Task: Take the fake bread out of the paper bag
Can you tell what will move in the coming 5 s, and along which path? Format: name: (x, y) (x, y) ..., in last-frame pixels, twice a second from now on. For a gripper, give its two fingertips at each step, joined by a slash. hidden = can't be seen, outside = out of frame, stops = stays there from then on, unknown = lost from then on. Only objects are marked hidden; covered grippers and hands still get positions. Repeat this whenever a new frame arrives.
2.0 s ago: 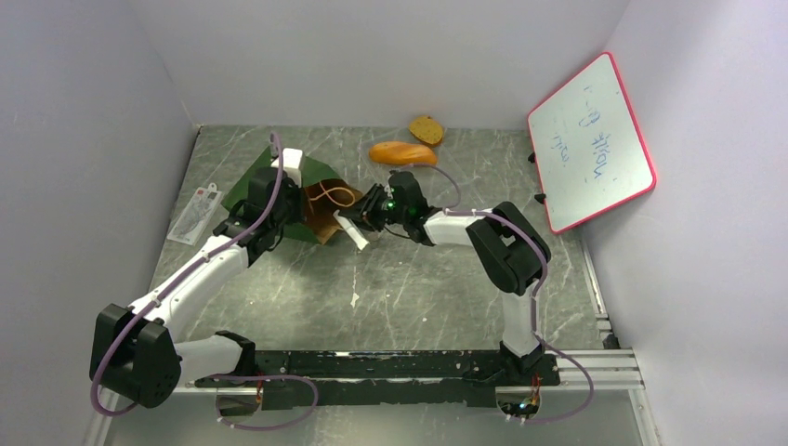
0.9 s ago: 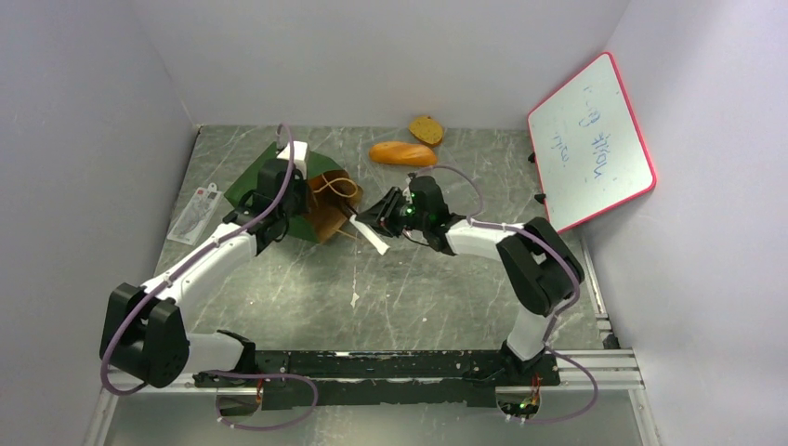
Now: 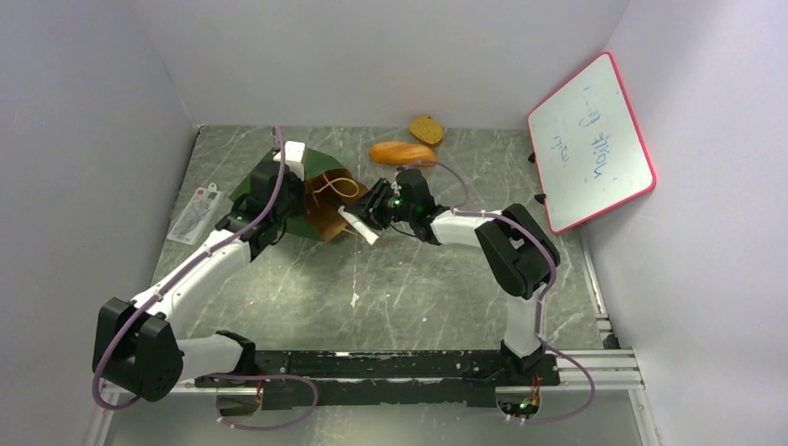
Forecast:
green paper bag: (297, 196) (290, 197) (285, 197) (288, 198) (304, 192) (314, 184) (322, 177) (324, 173) (322, 173) (318, 175) (278, 170)
white-handled metal tongs: (340, 212) (334, 210) (328, 208) (338, 213) (365, 218) (371, 222) (371, 224) (383, 221) (394, 204) (393, 213) (379, 248)
flat orange fake bread: hidden hidden hidden hidden hidden hidden (341, 179) (345, 172) (345, 174) (341, 176) (316, 177)
fake croissant: hidden hidden hidden hidden hidden hidden (323, 191) (326, 192) (326, 193) (321, 192) (293, 188)
robot's left gripper: (305, 192)/(305, 192) (304, 195)/(304, 195) (302, 201)/(302, 201) (294, 198)/(295, 198) (295, 195)/(295, 195) (297, 177)/(297, 177) (314, 170)/(314, 170) (317, 163)/(318, 163) (314, 165)/(315, 165) (310, 165)/(310, 166) (280, 164)/(280, 164)
robot's right gripper: (346, 209)/(352, 217) (342, 209)/(348, 217) (338, 208)/(341, 211) (348, 212)/(349, 213) (375, 218)/(375, 219) (383, 223)/(384, 224) (371, 222)/(372, 222) (386, 217)/(387, 218) (402, 212)/(402, 212) (401, 222)/(401, 223) (392, 253)/(392, 253)

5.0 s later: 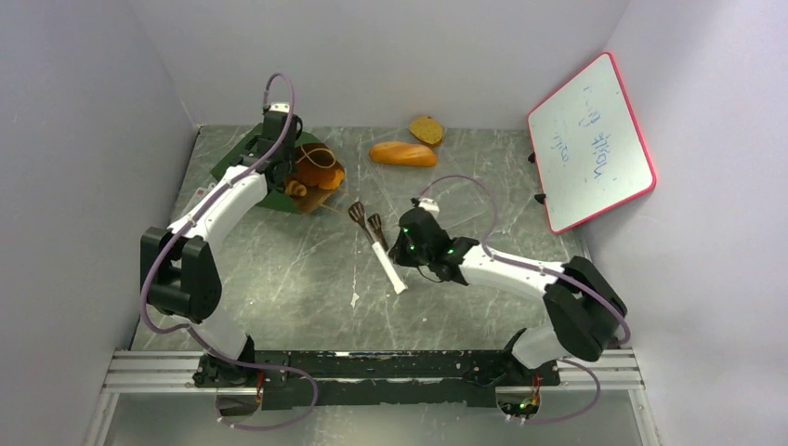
white-handled metal tongs: (379, 248) (379, 254) (379, 257) (379, 257) (379, 257) (378, 257) (374, 255) (371, 251) (370, 248) (366, 243) (363, 237)
flat orange fake bread: (316, 176) (316, 184) (316, 187) stops
robot's left gripper: (280, 163)/(280, 163) (279, 175)/(279, 175) (279, 175)/(280, 175) (279, 177)/(279, 177) (280, 177)/(280, 177) (282, 177)/(283, 177) (284, 179)/(284, 179) stops
robot's right gripper: (392, 253)/(392, 253) (388, 260)/(393, 260) (386, 251)/(395, 250) (369, 224)/(403, 222) (369, 265)/(403, 259) (369, 275)/(401, 267) (371, 272)/(385, 268) (372, 269)/(379, 267) (369, 259)/(378, 259) (367, 251)/(374, 253) (364, 245)/(374, 248)

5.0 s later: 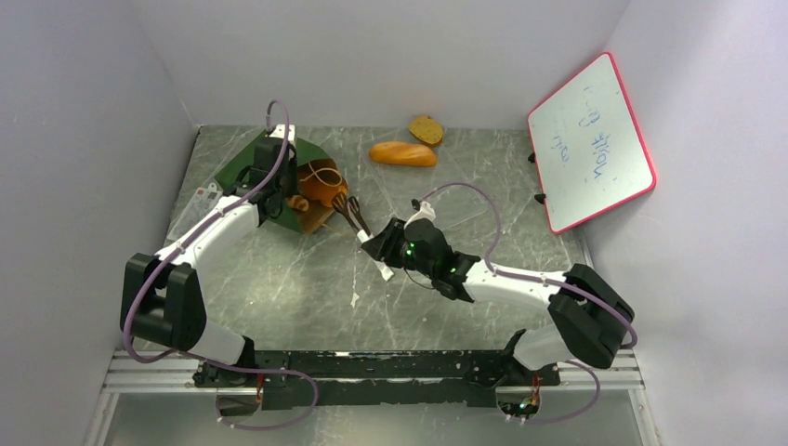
white-handled metal tongs: (363, 237) (362, 237) (360, 237) (359, 235) (359, 233) (359, 233) (356, 231) (359, 229) (382, 230) (408, 225) (434, 214)
flat orange fake bread: (320, 192) (320, 192) (321, 191) (321, 191) (322, 191) (323, 191) (323, 191) (327, 188) (347, 181) (379, 162) (423, 145)
robot's right gripper: (364, 245)/(374, 247) (363, 244)/(372, 248) (362, 245)/(371, 248) (360, 244)/(370, 247) (360, 242)/(368, 246) (360, 242)/(368, 246) (355, 240)/(363, 245) (359, 238)/(362, 239) (381, 238)/(385, 239) (407, 236)/(411, 238) (432, 223)/(437, 226)

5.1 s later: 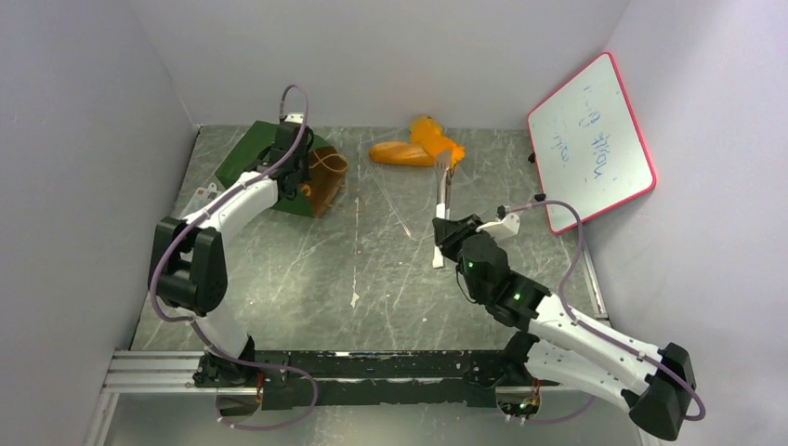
white-handled metal tongs: (441, 211) (447, 220) (454, 230) (455, 238) (456, 241) (457, 242) (457, 244) (458, 245) (461, 244) (462, 242) (463, 233)
flat orange fake bread: (437, 140) (447, 158) (457, 176) (460, 184) stops
robot's right gripper: (439, 220)/(443, 223) (447, 223)/(451, 227) (450, 238)/(453, 243) (451, 246)/(455, 252) (452, 246)/(457, 255) (452, 248)/(458, 257) (453, 251)/(458, 259) (451, 249)/(457, 258) (457, 250)/(463, 260) (458, 249)/(466, 261) (458, 237)/(465, 247)

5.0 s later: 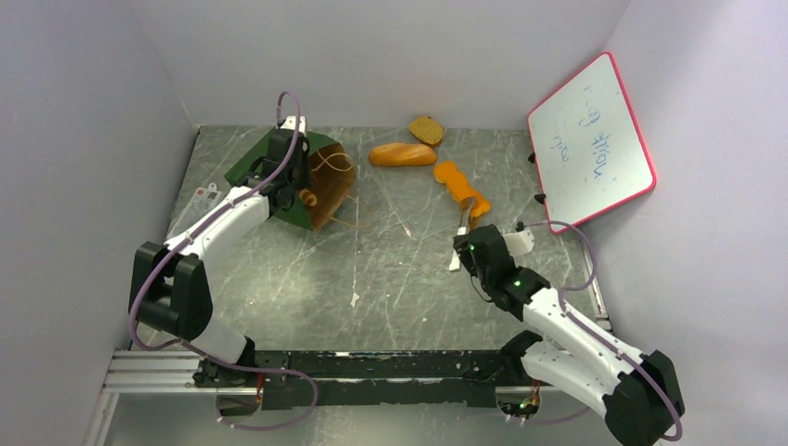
green paper bag: (291, 179) (291, 179) (292, 181) (293, 183) (295, 186) (297, 191) stops
white-handled metal tongs: (463, 233) (464, 232) (463, 236) (462, 241) (453, 245) (399, 246) (372, 245) (349, 244) (342, 247) (338, 245) (335, 243)
fake croissant: (304, 198) (304, 198) (304, 200) (305, 203) (306, 205) (307, 209) stops
robot's left gripper: (300, 173)/(301, 173) (301, 173)/(301, 173) (302, 173)/(302, 173) (304, 175)/(304, 175) (303, 182)/(303, 182) (304, 185)/(304, 185) (304, 185)/(305, 185) (305, 185)/(305, 185) (305, 186)/(305, 186) stops
robot's right gripper: (458, 238)/(464, 248) (460, 236)/(467, 248) (462, 245)/(469, 255) (466, 253)/(473, 263) (454, 250)/(461, 258) (398, 253)/(408, 258) (366, 244)/(375, 248) (351, 250)/(360, 254) (345, 255)/(353, 262) (342, 253)/(349, 262) (340, 249)/(347, 258)

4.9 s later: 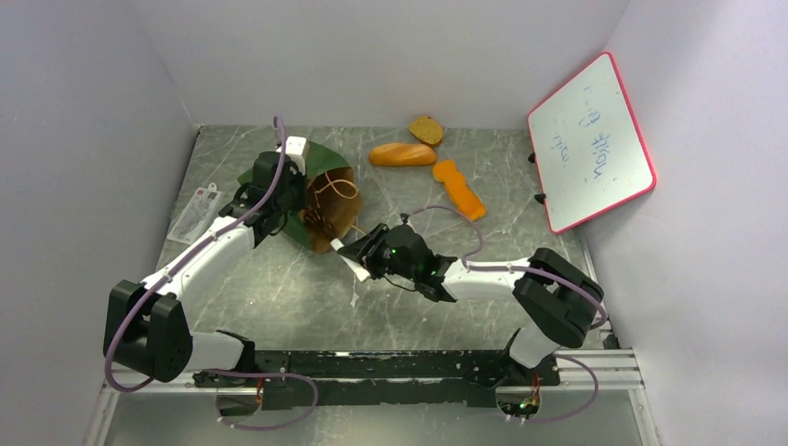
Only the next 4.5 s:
white-handled metal tongs: (335, 244) (334, 239) (339, 237) (350, 236) (369, 235) (390, 232) (415, 226) (436, 222) (443, 218) (448, 221)
fake croissant: (310, 214) (309, 212) (310, 210) (316, 208) (330, 206) (351, 202) (382, 195) (409, 190) (416, 192) (419, 193)
robot's right gripper: (340, 251)/(347, 259) (337, 246)/(343, 253) (340, 241)/(345, 248) (352, 245)/(357, 250) (371, 246)/(376, 251) (392, 238)/(396, 243) (424, 224)/(428, 230) (434, 225)/(438, 231) (441, 220)/(447, 230) (446, 223)/(452, 233)

